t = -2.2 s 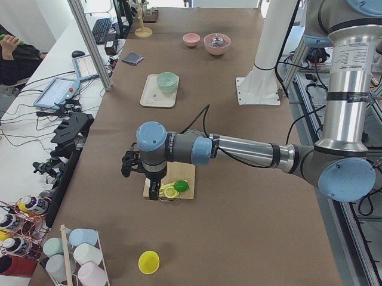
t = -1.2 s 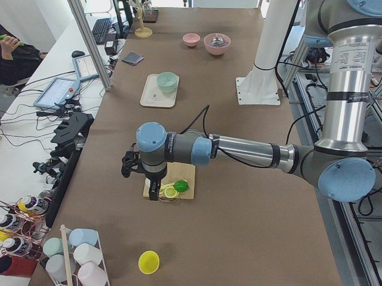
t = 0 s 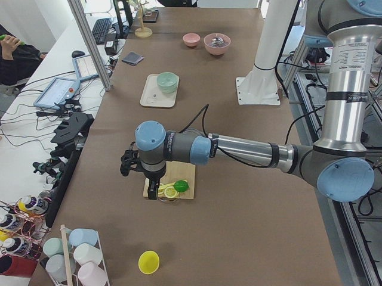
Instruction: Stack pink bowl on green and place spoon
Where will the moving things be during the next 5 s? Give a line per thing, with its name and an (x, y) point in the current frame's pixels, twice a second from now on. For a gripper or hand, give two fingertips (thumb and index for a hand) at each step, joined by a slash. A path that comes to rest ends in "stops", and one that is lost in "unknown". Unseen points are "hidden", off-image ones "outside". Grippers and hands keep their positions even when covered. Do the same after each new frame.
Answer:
small pink bowl: (191, 40) (191, 40) (191, 40) (191, 40) (191, 40) (191, 40) (191, 40) (190, 40) (189, 39) (183, 35) (174, 30)
robot's left gripper: (155, 196)/(159, 175) (149, 190)/(155, 169) (144, 176)/(153, 158) (146, 157)/(154, 141) (147, 155)/(153, 140) (147, 156)/(153, 140) (146, 156)/(153, 141) (145, 159)/(152, 143) (149, 157)/(156, 142) (160, 152)/(165, 139) (165, 155)/(169, 142)
robot's right gripper: (185, 8)/(186, 3) (185, 7)/(186, 3) (182, 7)/(183, 3) (181, 10)/(182, 7) (186, 22)/(186, 19) (189, 31)/(190, 29) (192, 36)/(192, 33) (192, 36)/(192, 36) (187, 34)/(187, 34) (180, 30)/(180, 30) (177, 29)/(177, 29)

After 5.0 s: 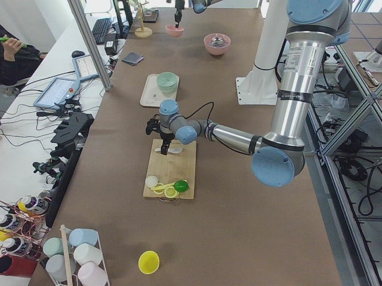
small pink bowl: (174, 30) (174, 30) (173, 29) (172, 31) (170, 34) (168, 37) (168, 53) (170, 64) (170, 69) (169, 74) (167, 76)
white spoon: (169, 150) (169, 150) (169, 150) (168, 143) (166, 130) (164, 116) (162, 100) stops
hand on the left: (14, 39)/(23, 44) (14, 38)/(23, 44) (13, 38)/(22, 43) (13, 37)/(21, 42) (13, 37)/(20, 41) (12, 36)/(20, 41) (10, 36)/(16, 39) (11, 36)/(17, 40) (8, 36)/(13, 39) (5, 36)/(8, 39) (1, 37)/(3, 42)
robot's left gripper: (165, 154)/(169, 142) (166, 153)/(168, 146) (165, 153)/(167, 147) (164, 153)/(166, 148) (164, 144)/(165, 142) (160, 118)/(160, 116) (157, 100)/(157, 98) stops
robot's right gripper: (177, 29)/(177, 29) (176, 28)/(176, 28) (176, 28)/(176, 28) (176, 28)/(176, 28) (175, 27)/(175, 27) (170, 36)/(171, 36) (170, 51)/(170, 51) (172, 62)/(172, 62) (171, 68)/(172, 68) stops

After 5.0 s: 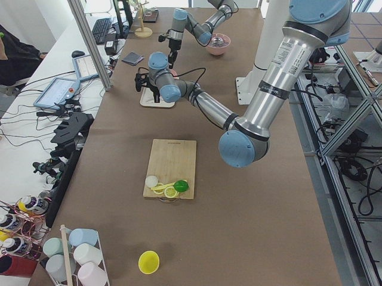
white spoon: (162, 101) (162, 95) (164, 85) (164, 78) (163, 77) (165, 81) hidden hidden hidden (162, 82) (162, 82)
hand on the left: (1, 37)/(2, 42) (7, 36)/(12, 39) (10, 37)/(17, 41) (9, 36)/(16, 40) (7, 35)/(12, 37) (8, 36)/(14, 39) (10, 36)/(15, 39) (9, 35)/(14, 38) (7, 35)/(12, 38) (7, 35)/(11, 37) (10, 36)/(16, 40)
robot's left gripper: (156, 101)/(156, 99) (156, 97)/(156, 95) (160, 82)/(160, 80) (157, 74)/(157, 72) (159, 78)/(159, 76) (161, 82)/(161, 71) (150, 94)/(153, 81) (133, 126)/(142, 113) (133, 177)/(143, 160) (147, 205)/(154, 184) (152, 204)/(157, 182)
robot's right gripper: (170, 70)/(171, 69) (168, 68)/(171, 65) (165, 58)/(167, 55) (164, 50)/(165, 46) (163, 47)/(164, 44) (163, 46)/(163, 42) (163, 37)/(162, 32) (166, 22)/(165, 18) (172, 13)/(170, 9) (175, 4)/outside (179, 4)/outside

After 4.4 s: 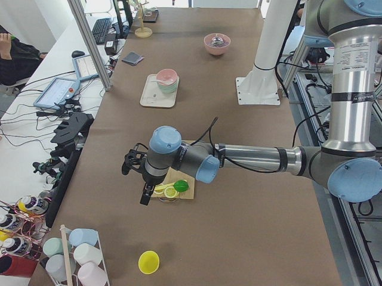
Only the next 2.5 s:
hand on the left: (7, 35)/(11, 37) (9, 36)/(15, 40) (12, 36)/(19, 42) (14, 37)/(23, 44) (15, 38)/(25, 46) (16, 39)/(26, 46)
robot's left gripper: (146, 204)/(153, 183) (151, 204)/(157, 182) (153, 205)/(158, 183) (153, 205)/(158, 184) (154, 207)/(160, 186) (155, 209)/(160, 187)
robot's right gripper: (174, 5)/(174, 0) (178, 4)/outside (183, 6)/(184, 1) stops

